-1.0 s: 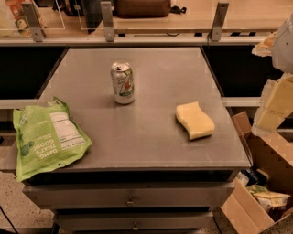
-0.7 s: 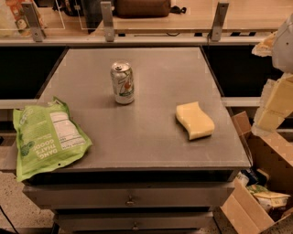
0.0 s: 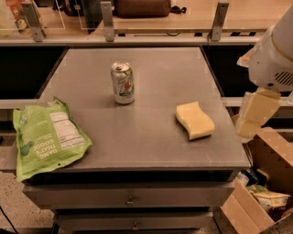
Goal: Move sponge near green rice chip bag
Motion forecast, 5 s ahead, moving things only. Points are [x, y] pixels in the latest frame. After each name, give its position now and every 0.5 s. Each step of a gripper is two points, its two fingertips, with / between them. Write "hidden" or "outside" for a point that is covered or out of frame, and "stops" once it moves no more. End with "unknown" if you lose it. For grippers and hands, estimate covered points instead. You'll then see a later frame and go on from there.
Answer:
yellow sponge: [195, 121] [195, 121] [195, 121] [195, 121] [194, 122] [193, 124] [183, 123] [170, 120] [157, 117] [138, 127] [120, 138]
robot gripper: [242, 139]/[238, 63] [222, 147]/[222, 78] [208, 150]/[209, 91] [198, 151]/[199, 102] [193, 149]/[194, 109] [191, 146]/[192, 116] [183, 142]/[183, 115] [173, 138]/[171, 111] [162, 133]/[159, 106] [145, 144]/[141, 117] [128, 155]/[123, 127]

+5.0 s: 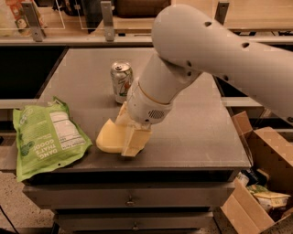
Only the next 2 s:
yellow sponge: [120, 138] [112, 142] [112, 140] [113, 137] [115, 135]
robot gripper: [128, 155]/[123, 127] [119, 158]/[114, 130] [117, 155]/[113, 129] [123, 159]/[116, 118] [129, 162]/[119, 108]

